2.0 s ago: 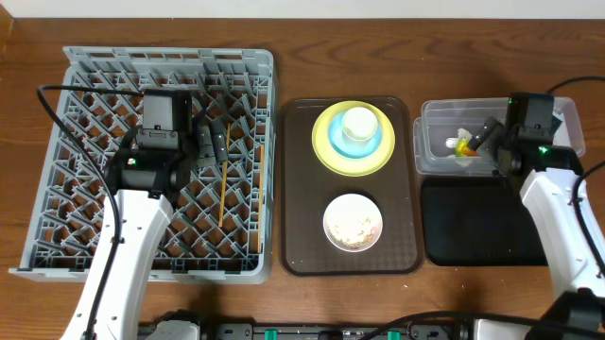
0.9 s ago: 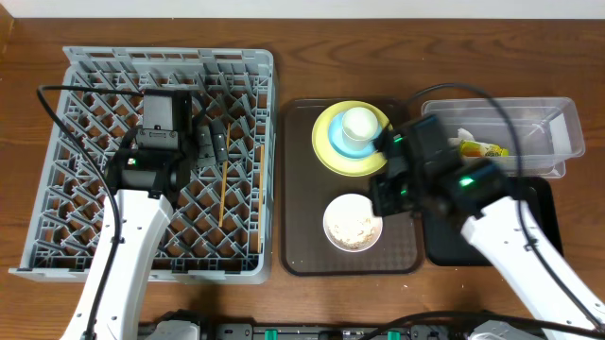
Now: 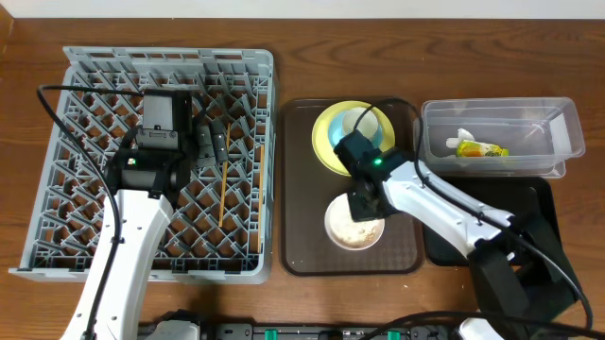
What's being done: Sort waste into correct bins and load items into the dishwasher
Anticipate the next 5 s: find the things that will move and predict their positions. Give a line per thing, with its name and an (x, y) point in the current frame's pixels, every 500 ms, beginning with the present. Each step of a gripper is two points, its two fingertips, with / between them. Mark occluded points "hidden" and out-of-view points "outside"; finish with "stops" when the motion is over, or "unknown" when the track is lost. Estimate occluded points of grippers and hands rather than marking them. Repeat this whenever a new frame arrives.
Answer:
white bowl: (354, 222) (379, 203) (384, 200) (384, 200) (384, 201) (383, 202) (396, 203) (429, 202) (462, 202) (486, 199) (495, 195)
right gripper: (355, 216)/(368, 215) (378, 200)/(390, 200) (371, 207)/(385, 205) (351, 223)/(369, 215) (349, 225)/(368, 216) (350, 225)/(367, 216) (365, 221)/(380, 212) (401, 210)/(414, 203) (438, 199)/(449, 194) (465, 191)/(476, 188) (480, 190)/(490, 187)

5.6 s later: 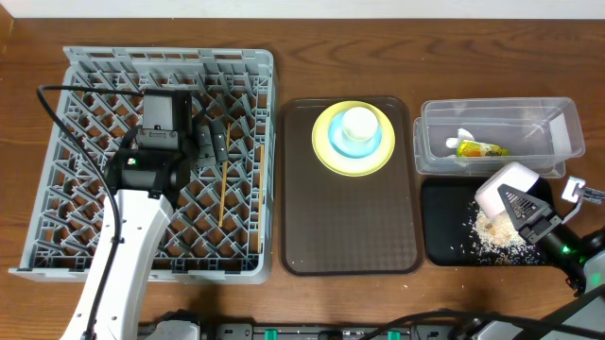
white bowl: (506, 190) (500, 194) (497, 196) (496, 188) (454, 181) (401, 192) (375, 202) (372, 207) stops
right gripper: (498, 188)/(507, 187) (494, 191)/(503, 190) (493, 192)/(502, 191) (494, 181)/(503, 181) (443, 174)/(453, 176) (380, 206)/(392, 205) (349, 230)/(362, 224) (345, 235)/(358, 228) (336, 240)/(356, 230) (409, 201)/(428, 203) (468, 206)/(486, 215)

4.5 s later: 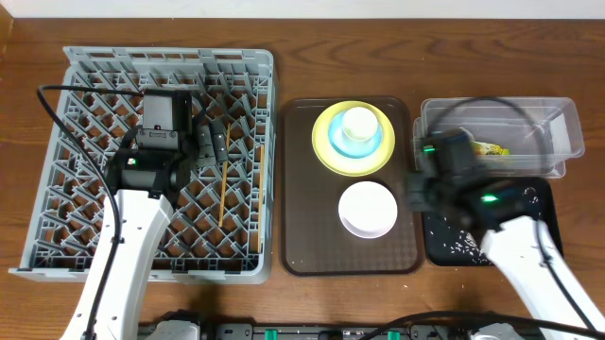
white bowl: (368, 210) (368, 210) (368, 210) (368, 210) (368, 210) (368, 210) (368, 210) (359, 211) (349, 213) (341, 215) (337, 215)
left gripper: (223, 159)/(210, 162) (223, 159)/(210, 162) (223, 159)/(210, 162) (223, 159)/(210, 162) (223, 157)/(210, 161) (236, 170)/(221, 174) (307, 192)/(292, 197) (319, 202)/(304, 205) (332, 212)/(316, 213) (342, 219)/(327, 218) (346, 217)/(328, 214)
right gripper: (409, 201)/(428, 203) (468, 206)/(486, 215) stops

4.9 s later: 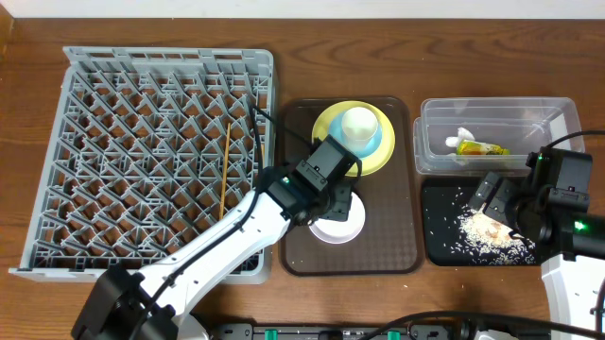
white bowl: (337, 215) (337, 215) (337, 215) (337, 215) (333, 213) (328, 212) (320, 215) (317, 218) (314, 220) (315, 219) (329, 223)
left gripper: (344, 216)/(328, 214) (355, 221)/(326, 214) (354, 234)/(327, 225) (360, 241)/(337, 227) (363, 243)/(340, 226) (358, 243)/(337, 223) (354, 241)/(334, 222) (351, 240)/(332, 221) (349, 239)/(330, 220) (350, 239)/(330, 222) (349, 219)/(331, 211)

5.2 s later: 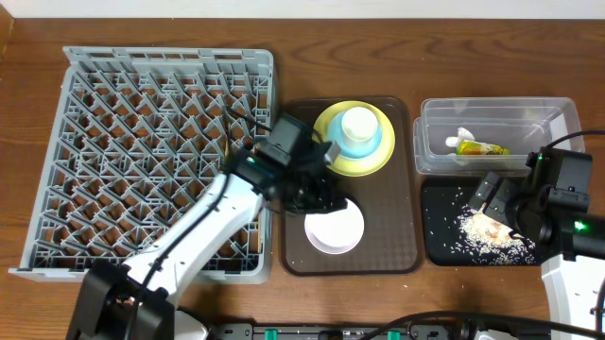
white bowl: (334, 226) (334, 226) (334, 226) (333, 225) (327, 222) (322, 220) (320, 215) (317, 209) (296, 179) (254, 153) (249, 129)
left gripper: (345, 206)/(331, 202) (347, 199)/(333, 194) (364, 250)/(341, 232) (363, 245)/(340, 224) (353, 233)/(332, 214) (343, 225)/(331, 213) (343, 225)/(330, 213) (343, 225)/(330, 213) (318, 177)/(308, 182) (265, 144)/(257, 148) (256, 116)/(248, 121)

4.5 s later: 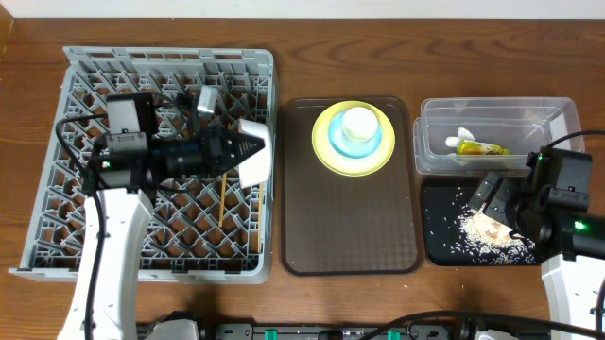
white bowl: (254, 153) (249, 129) (243, 105) (243, 94) (248, 99) (241, 98) (235, 98) (232, 104) (233, 115) (235, 123) (235, 126)
left gripper: (265, 144)/(257, 148) (256, 116)/(248, 121) (247, 88)/(239, 93) (244, 76)/(236, 81) (250, 82)/(243, 88) (233, 81)/(227, 89) (219, 81)/(219, 99) (215, 90)/(214, 110) (210, 98)/(211, 123) (196, 96)/(201, 117) (189, 94)/(196, 111)

